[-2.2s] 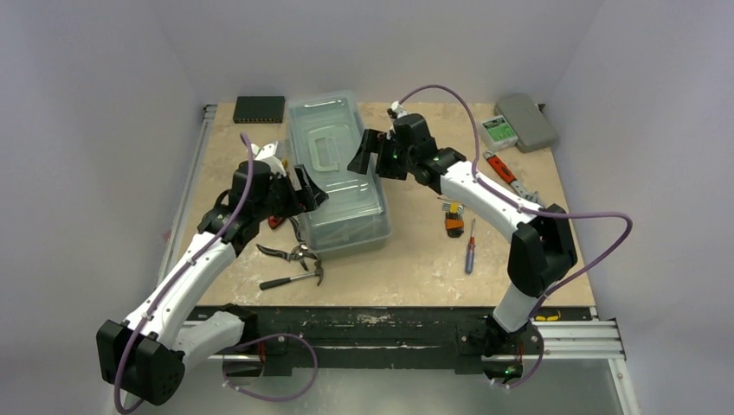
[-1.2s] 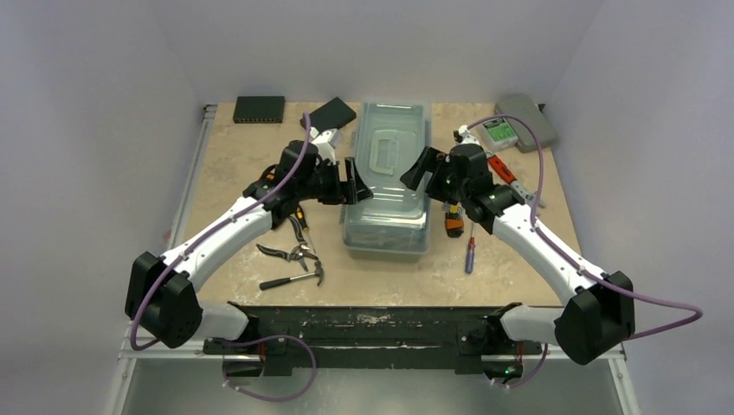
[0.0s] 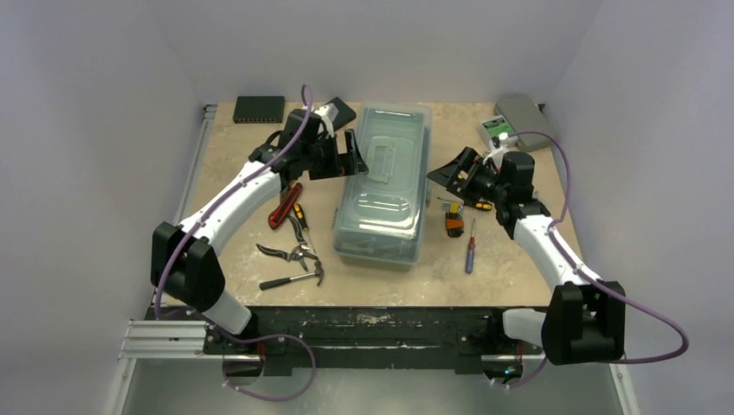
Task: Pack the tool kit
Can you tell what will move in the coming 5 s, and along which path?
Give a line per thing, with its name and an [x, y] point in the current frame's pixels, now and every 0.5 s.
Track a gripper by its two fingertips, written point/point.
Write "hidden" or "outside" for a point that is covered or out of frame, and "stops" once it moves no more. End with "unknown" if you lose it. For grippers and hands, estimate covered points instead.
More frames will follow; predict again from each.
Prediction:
translucent green toolbox: [383, 185] [377, 186] [377, 186] [375, 185] [369, 185] stops
robot's left gripper: [338, 173]/[366, 169] [339, 160]/[362, 154] [342, 157]/[363, 152] [344, 156]/[363, 150] [340, 153]/[356, 148] [340, 153]/[355, 148] [339, 152]/[353, 147] [331, 157]/[353, 149] [309, 160]/[338, 154] [303, 165]/[331, 160] [313, 159]/[340, 154]
robot's right gripper: [429, 175]/[445, 187] [401, 189]/[418, 196] [423, 194]/[432, 206] [421, 189]/[418, 206] [410, 192]/[408, 201] [410, 191]/[408, 201] [414, 188]/[414, 189] [410, 184]/[418, 201] [413, 184]/[424, 196] [421, 191]/[436, 198] [415, 195]/[429, 201]

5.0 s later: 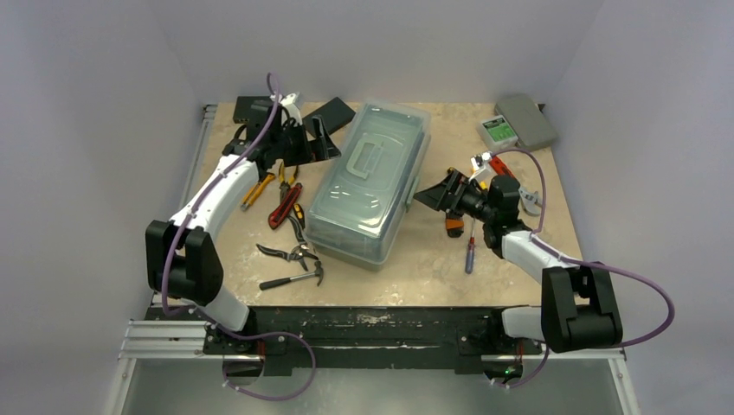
robot's left gripper: [315, 159]/[341, 155] [326, 160]/[351, 155] [331, 165]/[361, 166] [339, 171]/[361, 167] [337, 168]/[356, 164] [332, 167]/[349, 161] stops
robot's right gripper: [415, 195]/[429, 201] [416, 201]/[431, 208] [416, 203]/[431, 212] [415, 202]/[430, 210] [413, 198]/[424, 208] [412, 193]/[421, 204] [410, 188]/[414, 201] [404, 185]/[408, 199] [404, 183]/[407, 192] [404, 183]/[409, 191] [409, 180]/[413, 184]

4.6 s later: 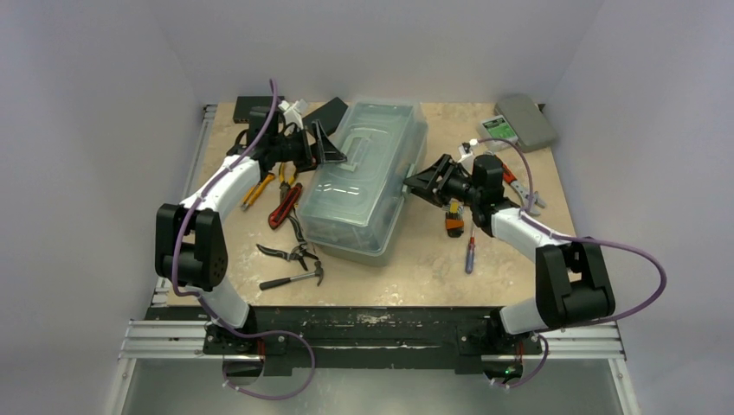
translucent green toolbox: [362, 181] [364, 181] [361, 179] [358, 178] [357, 177] [356, 176] [355, 175] [354, 175] [354, 174] [352, 174] [348, 172]
robot's left gripper: [329, 166]/[346, 160] [330, 166]/[347, 160] [330, 166]/[346, 160] [325, 165]/[341, 158] [325, 163]/[340, 157] [324, 163]/[339, 156] [324, 162]/[339, 155] [325, 161]/[340, 155] [322, 162]/[335, 155] [321, 161]/[333, 153] [316, 157]/[328, 148]
robot's right gripper: [405, 182]/[411, 189] [409, 179]/[414, 184] [405, 174]/[420, 188] [400, 172]/[407, 187] [401, 170]/[405, 185] [399, 173]/[402, 183] [399, 173]/[404, 183] [397, 168]/[411, 185] [408, 172]/[415, 188] [405, 168]/[401, 184] [397, 166]/[390, 181]

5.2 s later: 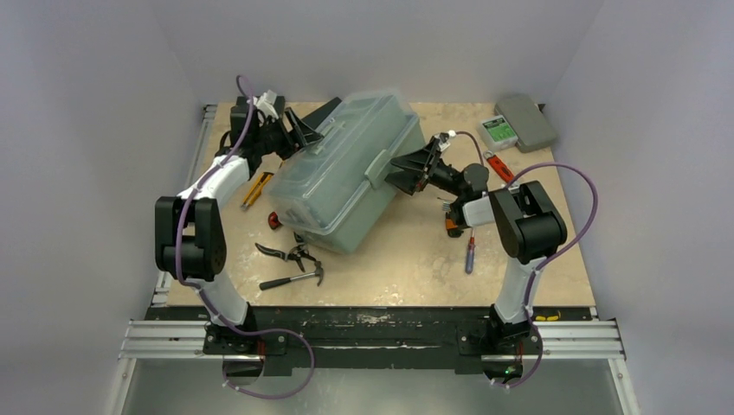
translucent green toolbox: [345, 171] [347, 169] [347, 166] [349, 166] [350, 168] [353, 169] [357, 170] stops
robot's left gripper: [311, 151]/[325, 143] [310, 146]/[328, 139] [315, 143]/[326, 140] [318, 140]/[330, 138] [330, 134]/[342, 131] [352, 131]/[364, 128] [361, 130]/[373, 128] [384, 139]/[396, 139] [367, 158]/[389, 159] [323, 150]/[350, 150] [321, 142]/[347, 144]
robot's right gripper: [391, 163]/[385, 177] [391, 161]/[386, 172] [393, 156]/[390, 164] [394, 157]/[392, 164] [391, 163]/[388, 171] [387, 171]/[385, 178] [387, 172]/[386, 178] [403, 179]/[401, 186] [414, 169]/[412, 177] stops

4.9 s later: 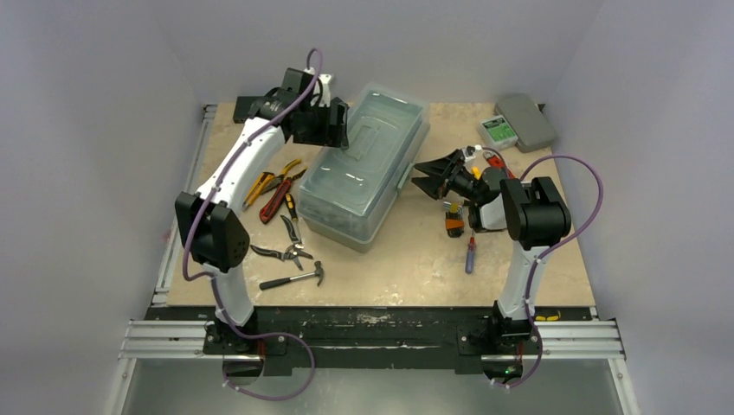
translucent green toolbox: [362, 167] [358, 164] [361, 164] [351, 161] [348, 159] [349, 155] [356, 150] [366, 160] stops
robot's left gripper: [318, 142]/[346, 145] [329, 147]/[342, 145] [333, 148]/[346, 145] [320, 145]/[332, 140] [316, 145]/[327, 139] [311, 144]/[322, 137] [314, 146]/[324, 139] [339, 207]/[342, 206] [328, 195]/[337, 191] [325, 166]/[336, 160] [321, 165]/[334, 158]
robot's right gripper: [416, 167]/[413, 179] [416, 173]/[413, 186] [413, 172]/[412, 188] [414, 172]/[422, 189] [393, 180]/[401, 197] [387, 165]/[389, 180] [390, 159]/[391, 174] [400, 142]/[405, 152] [401, 151]/[412, 162] [408, 168]/[421, 178] [412, 149]/[432, 157]

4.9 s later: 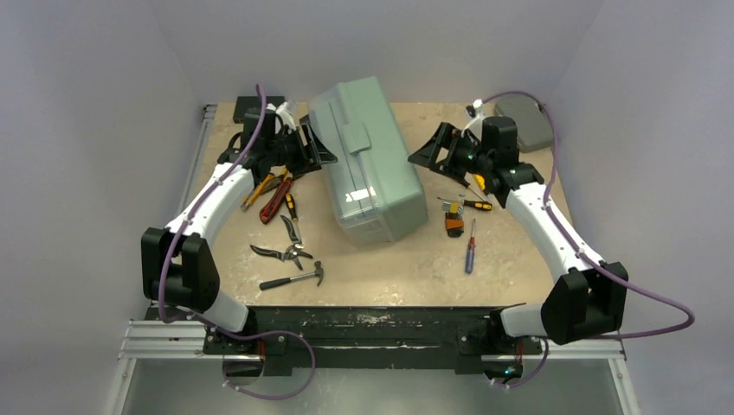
robot's left gripper: [323, 165]/[336, 159] [310, 158]/[324, 149] [317, 155]/[327, 147] [323, 144]/[330, 138] [324, 140]/[330, 136] [325, 140]/[331, 136] [330, 144]/[337, 140] [327, 155]/[335, 150] [325, 173]/[339, 164] [347, 161]/[353, 155] [348, 141]/[354, 137]
robot's right gripper: [411, 157]/[429, 166] [386, 120]/[407, 125] [349, 126]/[371, 131] [346, 126]/[365, 132] [352, 127]/[361, 136] [355, 124]/[364, 136] [361, 135]/[384, 140] [394, 131]/[423, 136] [396, 160]/[420, 167] [409, 160]/[425, 170] [396, 170]/[409, 181]

